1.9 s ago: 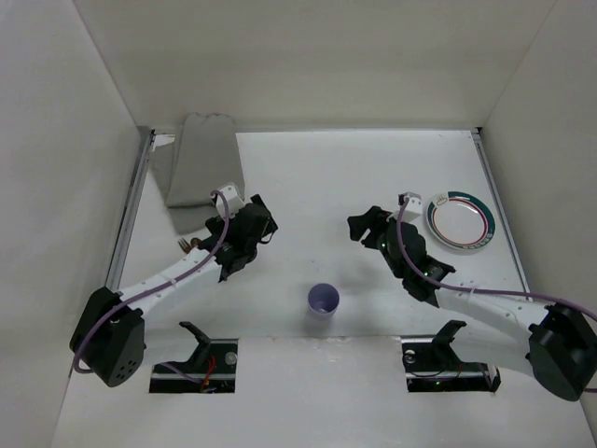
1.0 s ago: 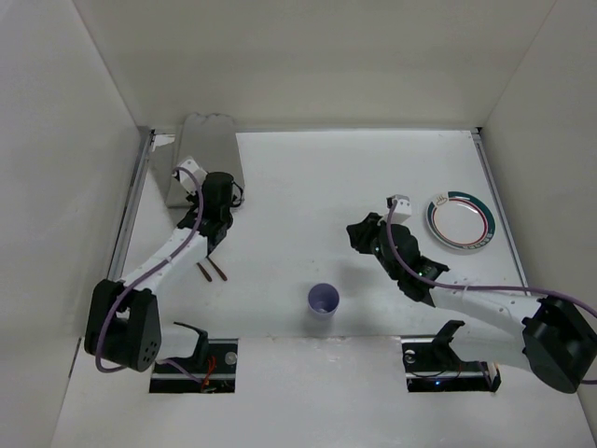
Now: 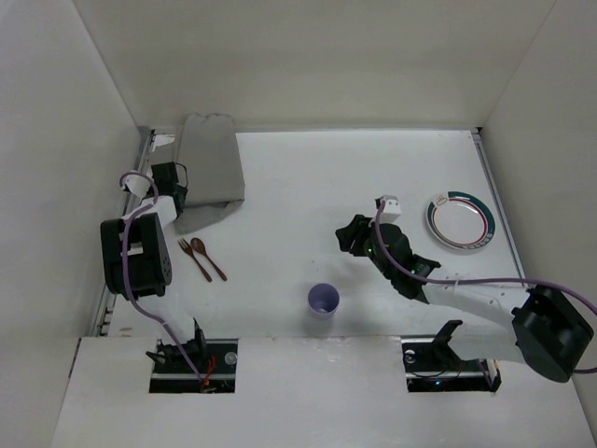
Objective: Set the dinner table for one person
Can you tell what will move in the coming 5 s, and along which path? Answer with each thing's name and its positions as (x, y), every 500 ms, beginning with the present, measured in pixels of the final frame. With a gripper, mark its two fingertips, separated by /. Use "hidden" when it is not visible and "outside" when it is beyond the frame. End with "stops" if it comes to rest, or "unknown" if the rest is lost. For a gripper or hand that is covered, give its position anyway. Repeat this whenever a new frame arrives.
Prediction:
grey cloth placemat: (199, 172) (215, 171) (245, 164) (265, 184) (265, 189) (265, 189) (274, 190) (313, 189) stops
left gripper: (168, 189)/(175, 185) (200, 189)/(206, 187) (251, 184)/(256, 185) (256, 206)/(262, 208) (247, 211)/(254, 210) (239, 213)/(247, 212) (297, 172)/(304, 173) (359, 186)/(373, 191) (267, 197)/(291, 198) (254, 232)/(272, 235) (241, 223)/(258, 225)
right gripper: (339, 239)/(358, 217) (338, 239)/(357, 217) (338, 237)/(357, 216) (338, 237)/(357, 215) (338, 239)/(354, 216) (337, 239)/(354, 216) (353, 231)/(378, 215) (395, 224)/(429, 223) (382, 230)/(413, 220) (371, 231)/(395, 213) (373, 219)/(398, 199)

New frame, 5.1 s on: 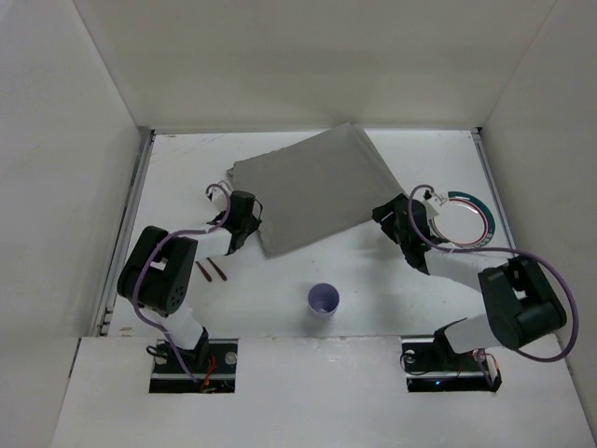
left gripper: (238, 220)/(255, 221) (244, 232)/(262, 236) (243, 231)/(259, 238) (260, 230)/(265, 232) (252, 213)/(256, 215) (246, 220)/(250, 221) (241, 216)/(249, 218) (237, 199)/(261, 214) (254, 212)/(275, 227) stops
right gripper: (374, 216)/(399, 196) (376, 213)/(391, 200) (375, 209)/(381, 206) (373, 216)/(378, 213) (363, 229)/(367, 227) (360, 236)/(365, 233) (360, 237)/(372, 229) (389, 226)/(417, 211) (450, 226)/(473, 214) (468, 235)/(487, 221) (471, 236)/(485, 223)

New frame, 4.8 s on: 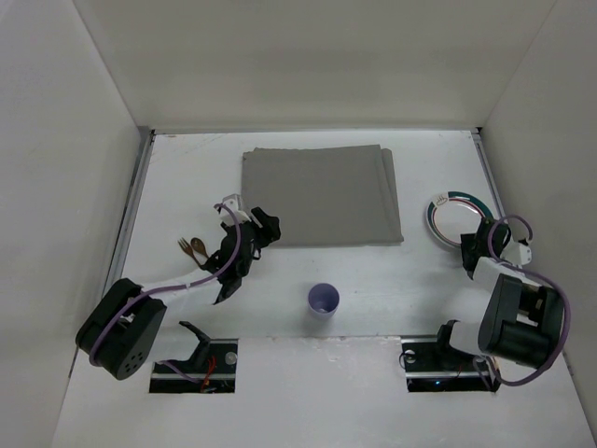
green-rimmed white plate: (461, 220) (464, 215) (391, 183) (327, 189) (318, 199) stops
purple cup: (323, 301) (323, 301) (323, 301) (323, 301) (323, 301) (323, 301) (323, 301) (319, 263) (351, 172) (364, 149) (365, 156)
left gripper: (256, 209)/(277, 224) (253, 209)/(275, 223) (248, 209)/(271, 222) (242, 209)/(264, 221) (241, 209)/(263, 221) (244, 211)/(266, 223) stops
right gripper: (468, 236)/(484, 222) (477, 235)/(486, 226) (413, 202)/(418, 197) (353, 198)/(357, 194) (344, 199)/(363, 180) (334, 245)/(342, 218) (331, 289)/(326, 267) (331, 258)/(332, 248) (361, 169)/(365, 166) (372, 145)/(377, 144) (373, 150)/(378, 149)

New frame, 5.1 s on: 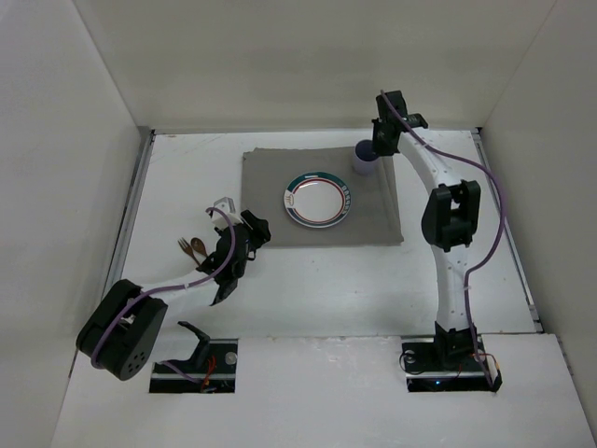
wooden spoon: (208, 259) (208, 259) (208, 259) (208, 259) (208, 259) (208, 258) (210, 256) (238, 235) (328, 183) (361, 193) (367, 200)
left gripper: (244, 212)/(267, 225) (244, 212)/(267, 225) (244, 209)/(264, 224) (207, 245)/(229, 236) (201, 261)/(220, 250) (206, 262)/(217, 255) (211, 259)/(215, 256) (238, 239)/(243, 237) (326, 189)/(331, 189) (358, 196)/(364, 196) (364, 203)/(371, 203)
right gripper: (373, 150)/(379, 149) (371, 141)/(384, 145) (384, 180)/(402, 148) (354, 240)/(371, 217) (342, 246)/(364, 226) (336, 250)/(358, 230) (336, 249)/(360, 229) (350, 241)/(377, 224) (387, 231)/(418, 220) (398, 231)/(432, 224) (400, 231)/(435, 225)

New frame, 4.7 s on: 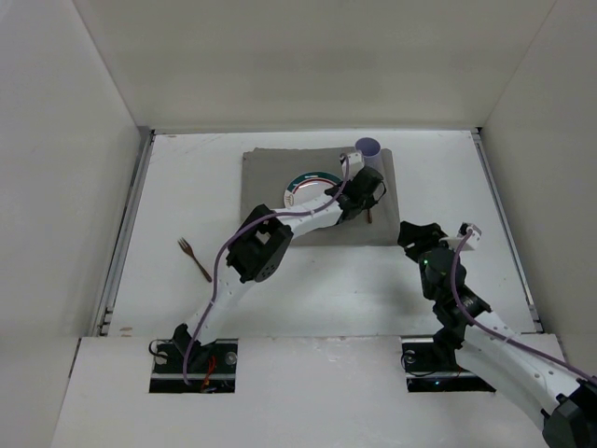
wooden fork: (195, 259) (195, 259) (195, 259) hidden (195, 259) (198, 256) (215, 234) (232, 212) (259, 194) (266, 201) (265, 203)
left gripper: (365, 201)/(370, 201) (363, 204)/(372, 204) (361, 207)/(373, 207) (287, 214)/(309, 213) (189, 258)/(210, 249) (195, 258)/(203, 254) (213, 237)/(219, 234) (230, 216)/(236, 214) (257, 198)/(263, 198) (263, 204)/(269, 204) (262, 205)/(268, 205)
right gripper: (400, 231)/(436, 225) (400, 231)/(435, 225) (399, 231)/(435, 225) (387, 237)/(417, 225) (369, 241)/(394, 225) (361, 242)/(384, 225) (361, 241)/(384, 224) (360, 240)/(384, 223) (364, 235)/(391, 221) stops

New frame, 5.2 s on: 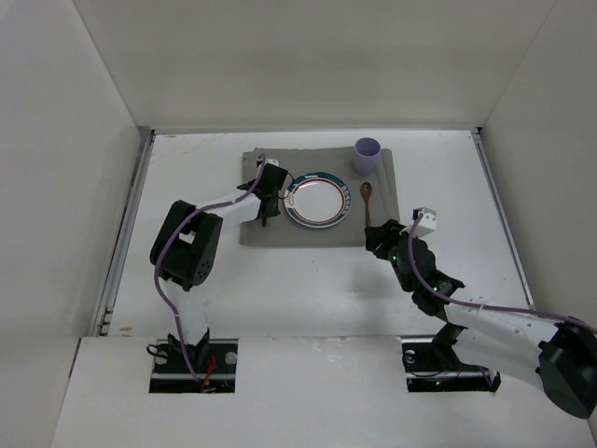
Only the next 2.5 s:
left gripper: (261, 205)/(269, 205) (227, 187)/(265, 179) (182, 217)/(229, 191) (148, 271)/(183, 227) stops

